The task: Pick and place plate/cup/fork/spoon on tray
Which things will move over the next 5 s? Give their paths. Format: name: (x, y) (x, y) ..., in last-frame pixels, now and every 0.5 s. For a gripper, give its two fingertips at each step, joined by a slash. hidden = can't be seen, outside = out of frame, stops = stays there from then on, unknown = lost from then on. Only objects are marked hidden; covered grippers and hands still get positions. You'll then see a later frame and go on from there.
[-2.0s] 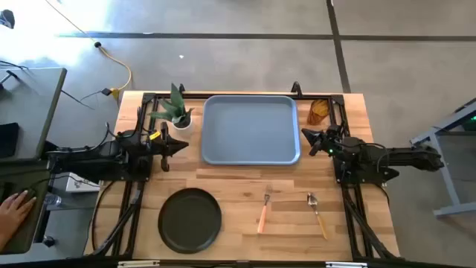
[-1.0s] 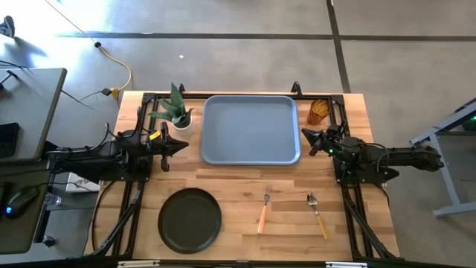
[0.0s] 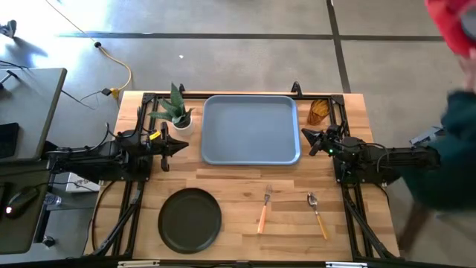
robot's right gripper: (302, 129)/(302, 129) (302, 129)/(302, 129) (302, 129)/(302, 129) (302, 129)/(302, 129) (302, 129)/(302, 129) (302, 129)/(302, 129) (307, 122)/(307, 122) (313, 114)/(313, 114) (321, 106)/(321, 106) (326, 98)/(326, 98) (321, 100)/(325, 98)

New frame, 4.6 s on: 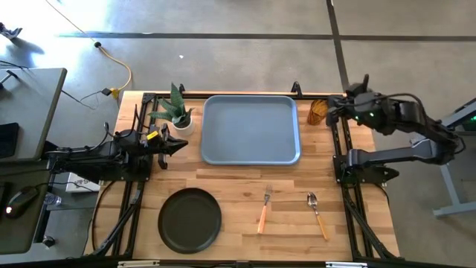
amber textured cup: (318, 112) (318, 112) (318, 112) (318, 112) (318, 112) (318, 111) (318, 112) (303, 104) (276, 89) (253, 104) hidden
robot's right gripper: (326, 97)/(327, 97) (320, 101)/(325, 99) (311, 107)/(316, 106) (310, 110)/(315, 108) (308, 113)/(312, 111) (310, 113)/(311, 113) (312, 116)/(312, 116) (297, 111)/(297, 111) (276, 94)/(276, 94) (255, 109)/(255, 109) (259, 133)/(259, 133)

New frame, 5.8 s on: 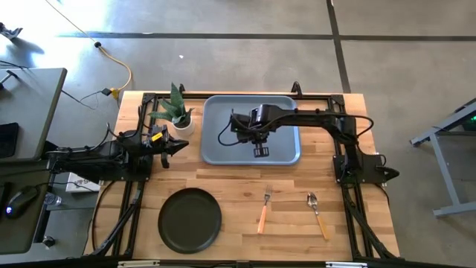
robot's left gripper: (189, 143)/(189, 143) (189, 143)/(189, 143) (189, 144)/(189, 144) (189, 144)/(189, 144) (187, 137)/(187, 137) (195, 126)/(195, 127) (205, 110)/(206, 117) (218, 99)/(221, 105) (233, 95)/(236, 100) (242, 109)/(245, 114) (245, 117)/(248, 122)
robot's right gripper: (256, 138)/(256, 138) (256, 141)/(256, 141) (257, 142)/(257, 141) (256, 141)/(256, 138) (256, 135)/(256, 132) (253, 132)/(253, 128) (254, 123)/(255, 120) (263, 106)/(265, 104) (266, 100)/(269, 98) (268, 94)/(271, 92) (271, 95)/(273, 93)

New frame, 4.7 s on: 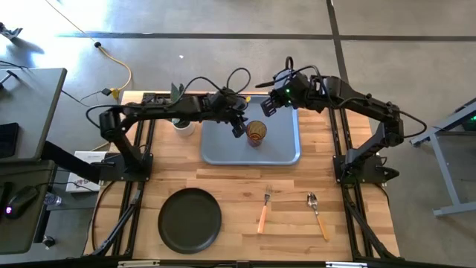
amber textured cup: (256, 132) (256, 132) (256, 132) (254, 132) (253, 133) (249, 128) (239, 115) (229, 102) (225, 101) (223, 104) (220, 106)
robot's left gripper: (244, 114)/(247, 119) (246, 119)/(249, 123) (246, 121)/(250, 125) (246, 123)/(249, 127) (248, 125)/(248, 125) (247, 123)/(247, 123) (237, 107)/(237, 107) (221, 93)/(221, 93) (216, 92)/(216, 92) (215, 97)/(215, 97) (214, 98)/(214, 99)

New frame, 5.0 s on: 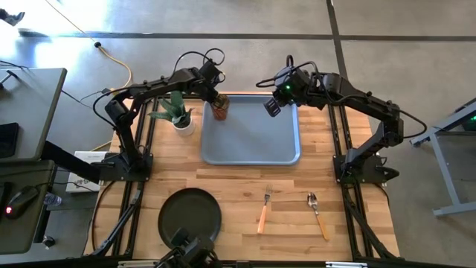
robot's left gripper: (214, 98)/(214, 99) (213, 98)/(215, 99) (212, 97)/(216, 99) (212, 93)/(216, 96) (210, 84)/(213, 87) (214, 89)/(217, 93) (223, 108)/(225, 112) (226, 119)/(227, 124) (226, 125)/(228, 130) (226, 128)/(228, 133) (227, 134)/(228, 139)
robot's right gripper: (273, 92)/(275, 90) (273, 92)/(275, 90) (273, 92)/(275, 90) (272, 93)/(275, 91) (269, 103)/(271, 101) (274, 130)/(276, 128) (278, 160)/(280, 158) (287, 193)/(289, 191) (303, 209)/(306, 206) (315, 220)/(317, 218) (321, 225)/(325, 221)

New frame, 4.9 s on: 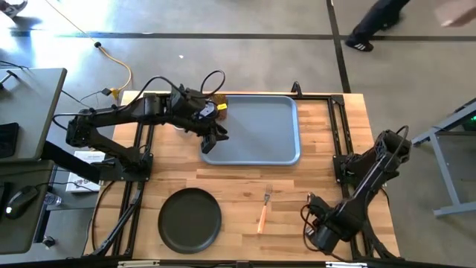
spoon with orange handle: (317, 214) (317, 214) (316, 214) (315, 214) (313, 215) (304, 213) (291, 197) (289, 167) (288, 137) (287, 122) (288, 128)
robot's left gripper: (227, 133)/(228, 138) (227, 134)/(228, 139) (227, 134)/(228, 138) (227, 130)/(229, 135) (227, 130)/(228, 135) (227, 130)/(229, 135) (228, 125)/(230, 129) (228, 122)/(229, 127) (225, 116)/(227, 121) (222, 106)/(224, 111) (220, 102)/(222, 107)
robot's right gripper: (320, 225)/(323, 222) (317, 226)/(324, 221) (316, 224)/(323, 219) (316, 223)/(319, 221) (317, 223)/(318, 222) (304, 222)/(305, 222) (285, 205)/(286, 205) (273, 167)/(274, 167) (276, 136)/(277, 135) (287, 125)/(288, 126) (286, 135)/(287, 135)

